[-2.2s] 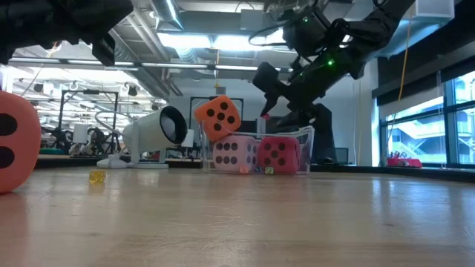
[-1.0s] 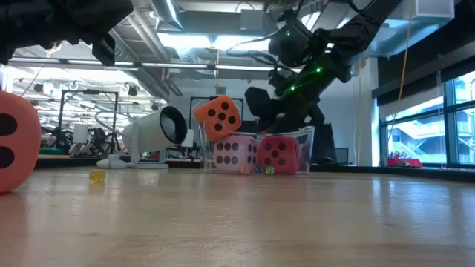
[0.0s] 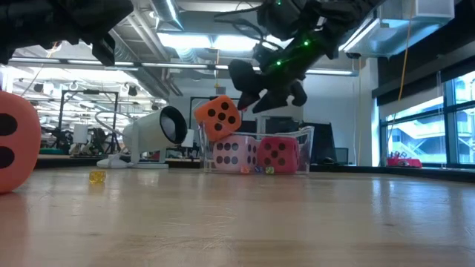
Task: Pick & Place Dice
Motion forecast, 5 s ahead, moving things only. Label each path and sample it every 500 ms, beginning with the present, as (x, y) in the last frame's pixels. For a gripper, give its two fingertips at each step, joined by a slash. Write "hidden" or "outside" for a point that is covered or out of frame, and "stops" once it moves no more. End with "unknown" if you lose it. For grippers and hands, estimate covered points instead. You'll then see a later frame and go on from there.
large orange foam die: (217, 118) (217, 118) (217, 118) (211, 118) (206, 117) stops
clear plastic bin: (257, 150) (257, 150) (257, 150) (250, 149) (244, 148) stops
large light pink foam die: (235, 154) (235, 154) (235, 154) (229, 154) (225, 154) stops
small red die: (244, 109) (242, 112) (238, 98) (257, 138) (272, 170) stops
robot's right gripper: (238, 109)/(253, 111) (237, 112)/(251, 115) (235, 100)/(250, 106) (223, 95)/(238, 104) (212, 99)/(227, 106) (220, 78)/(235, 82) (216, 40)/(228, 46) (167, 26)/(181, 42) (103, 49)/(120, 61) (83, 121)/(101, 127) (88, 143)/(106, 146)

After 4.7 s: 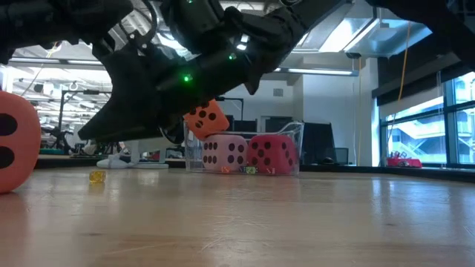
small yellow die: (97, 177) (97, 177) (98, 177) hidden hidden hidden hidden hidden (233, 169) stops
robot's right gripper: (84, 133)/(102, 138) (85, 167)/(104, 168) (88, 178)/(104, 178) (90, 175)/(94, 175) (109, 100)/(113, 101) (186, 89)/(189, 88) (229, 99)/(231, 97) (252, 125)/(255, 120) (249, 125)/(254, 120) (244, 123)/(250, 118) (197, 86)/(202, 86)

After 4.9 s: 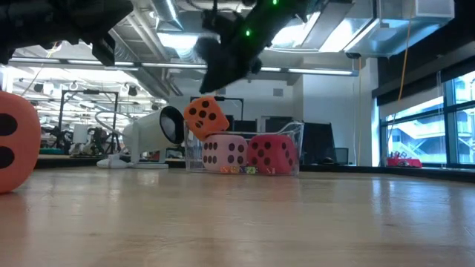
robot's left gripper: (131, 7)/(131, 7) (131, 7)/(131, 7) (131, 7)/(131, 7) (131, 7)/(131, 7) (131, 7)/(131, 7) (131, 7)/(131, 7) (132, 7)/(131, 7) (140, 45)/(140, 45) (169, 67)/(169, 67) (176, 72)/(176, 71) (165, 67)/(165, 67)
robot's right gripper: (203, 93)/(209, 92) (209, 52)/(211, 56) (308, 61)/(303, 65) (353, 61)/(346, 65) (370, 50)/(362, 55) stops

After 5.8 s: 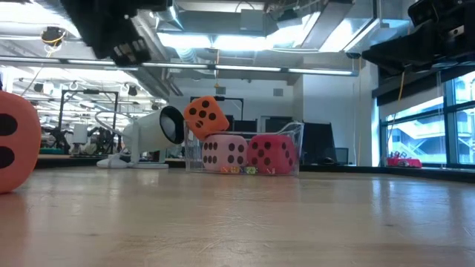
large orange foam die: (0, 142) (0, 142) (0, 142) (0, 142) (0, 142) hidden hidden (126, 112) (190, 108) (255, 105) (255, 111)
robot's left gripper: (102, 53)/(94, 44) (71, 84)/(44, 41) (58, 107)/(25, 65) (42, 122)/(3, 85) (35, 128)/outside outside (32, 120)/(16, 105) (172, 60)/(165, 51) (234, 47)/(236, 47) (248, 81)/(251, 84) (249, 88)/(253, 91)

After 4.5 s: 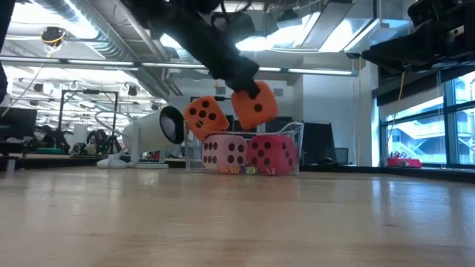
large orange foam die: (255, 105) (255, 111) (248, 113) stops
robot's left gripper: (248, 81)/(251, 84) (249, 88)/(253, 91) (239, 88)/(246, 96) (240, 88)/(248, 95) (243, 85)/(251, 92) (246, 78)/(253, 85) (257, 70)/(264, 71) (241, 67)/(239, 64) (177, 37)/(177, 37) (120, 22)/(120, 22) (100, 25)/(99, 24)

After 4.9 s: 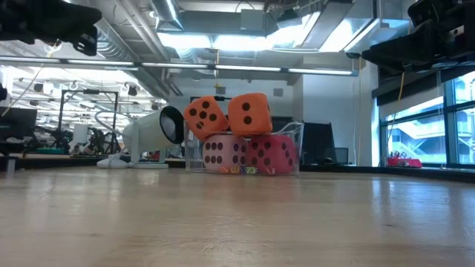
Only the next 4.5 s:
robot's left gripper: (101, 23)/(101, 23) (106, 29)/(106, 29) (109, 40)/(109, 40) stops

